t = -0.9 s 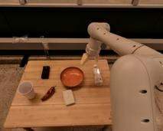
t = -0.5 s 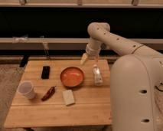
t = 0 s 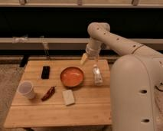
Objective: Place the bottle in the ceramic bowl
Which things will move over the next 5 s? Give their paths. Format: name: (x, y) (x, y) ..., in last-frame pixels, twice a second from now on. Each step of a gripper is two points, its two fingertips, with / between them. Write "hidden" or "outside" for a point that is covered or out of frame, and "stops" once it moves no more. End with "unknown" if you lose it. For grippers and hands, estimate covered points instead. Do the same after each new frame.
clear plastic bottle with white cap: (98, 76) (98, 76) (98, 76) (98, 76) (98, 76) (98, 76) (98, 76) (98, 76) (98, 76) (98, 72) (93, 67)
robot's right gripper: (81, 67)/(94, 63) (81, 67)/(94, 63) (81, 67)/(94, 63) (81, 67)/(94, 63) (82, 68)/(95, 64) (87, 76)/(100, 72) (89, 79)/(102, 74) (89, 80)/(103, 75) (93, 80)/(100, 78) (96, 75)/(97, 75) (92, 69)/(93, 69)

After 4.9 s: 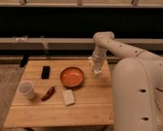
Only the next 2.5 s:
clear plastic bottle with white cap: (95, 67) (87, 69) (79, 71) (71, 72) (70, 74) (72, 75)
robot's right gripper: (94, 70)/(95, 70) (84, 71)/(84, 71) (76, 74)/(78, 73) (66, 78)/(74, 73) (63, 80)/(73, 72) (64, 79)/(75, 73)

